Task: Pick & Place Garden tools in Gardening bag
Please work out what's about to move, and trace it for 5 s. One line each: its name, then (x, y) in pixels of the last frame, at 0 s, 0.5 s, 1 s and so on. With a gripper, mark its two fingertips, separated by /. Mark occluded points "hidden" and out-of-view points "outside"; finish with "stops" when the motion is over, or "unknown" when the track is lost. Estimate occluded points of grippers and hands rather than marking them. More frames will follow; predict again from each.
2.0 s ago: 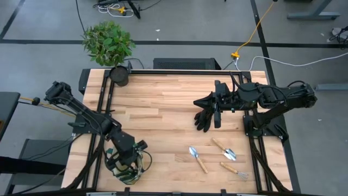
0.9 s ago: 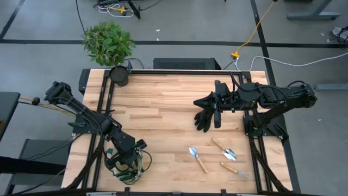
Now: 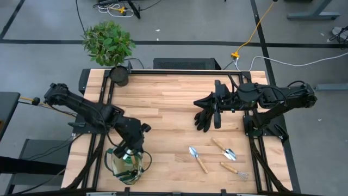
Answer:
robot's left gripper: (142, 152)/(142, 152) (145, 142)/(145, 142) (135, 123)/(135, 123) (130, 113)/(130, 113) stops
robot's right gripper: (194, 103)/(194, 103) (195, 104)/(195, 104) (196, 109)/(196, 109) (203, 112)/(203, 112) (207, 122)/(207, 122) (208, 126)/(208, 126) (206, 134)/(206, 134) (208, 137)/(208, 136) (212, 138)/(215, 133) (213, 142)/(217, 136) (213, 146)/(218, 137)

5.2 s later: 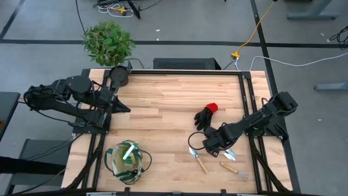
wide trowel with wooden handle: (225, 150) (225, 150) (225, 150) (225, 150) (225, 150) (223, 148) (215, 142) (206, 136) (197, 128) (186, 115) (177, 106)
robot's left gripper: (130, 111)/(130, 111) (130, 111)/(130, 111) (130, 111)/(130, 111) (130, 111)/(130, 111) (130, 111)/(130, 111) (130, 111)/(130, 111) (130, 111)/(130, 111) (130, 111)/(130, 111) (131, 110)/(131, 110) (133, 105)/(133, 105) (137, 103)/(137, 103)
robot's right gripper: (213, 146)/(219, 137) (216, 149)/(221, 141) (216, 149)/(220, 142) (217, 148)/(220, 143) (217, 147)/(219, 144) (218, 146)/(219, 144) (212, 144)/(213, 142) (201, 138)/(201, 135) (189, 125)/(190, 122) (181, 112)/(182, 110) (172, 103)/(173, 100)

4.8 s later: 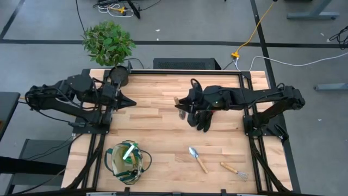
wide trowel with wooden handle: (179, 108) (173, 102) stops
robot's left gripper: (136, 104)/(136, 104) (141, 103)/(141, 104) (147, 94)/(147, 96) (156, 90)/(156, 97) (164, 87)/(164, 99) (170, 88)/(170, 99) (176, 90)/(176, 101) (179, 90)/(179, 101) (180, 93)/(180, 99) stops
robot's right gripper: (175, 106)/(176, 104) (171, 99)/(171, 97) (171, 99)/(171, 96) (171, 99)/(171, 97) (171, 99)/(171, 97) (171, 98)/(171, 96) (171, 100)/(171, 97) stops

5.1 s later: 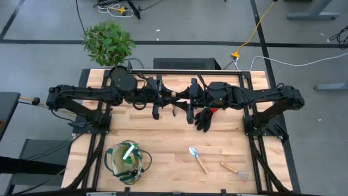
wide trowel with wooden handle: (175, 104) (166, 106) (159, 113) (154, 116) (145, 128) (141, 137) (133, 148) (127, 158) (126, 163) (126, 164) (128, 165)
robot's left gripper: (179, 95)/(179, 98) (172, 97)/(171, 100) (165, 105)/(164, 108) (161, 110)/(159, 113) (151, 124)/(150, 127) (147, 134)/(145, 137) (136, 152)/(133, 156) (136, 160)/(134, 163) (133, 167)/(130, 170) (133, 166)/(131, 169) (134, 164)/(130, 169)
robot's right gripper: (171, 102)/(172, 96) (176, 102)/(177, 93) (176, 102)/(178, 94) (180, 102)/(181, 96) (187, 100)/(187, 99) stops

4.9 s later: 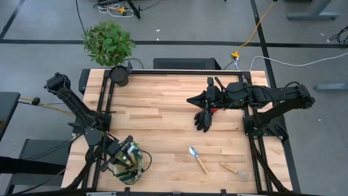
robot's left gripper: (134, 165)/(130, 169) (136, 163)/(131, 169) (138, 158)/(134, 163) (139, 152)/(139, 153) (143, 146)/(143, 146) (147, 133)/(147, 133) (145, 118)/(145, 118) stops
robot's right gripper: (187, 101)/(187, 101) (187, 101)/(187, 101) (187, 101)/(187, 101) (187, 101)/(187, 101) (188, 100)/(188, 100) (200, 100)/(200, 100) (204, 110)/(204, 110) (209, 124)/(209, 124) (215, 136)/(215, 136) (217, 149)/(217, 149) (218, 160)/(218, 160)

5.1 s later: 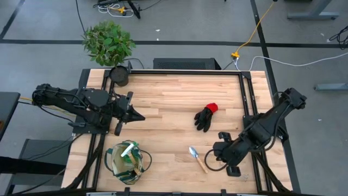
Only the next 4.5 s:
robot's right gripper: (218, 161)/(218, 161) (216, 165)/(216, 163) (214, 166)/(215, 161) (206, 171)/(210, 162) (200, 170)/(207, 160) (198, 169)/(205, 160) (197, 166)/(204, 158) (197, 167)/(204, 159) (199, 166)/(203, 161) (199, 165)/(202, 162)

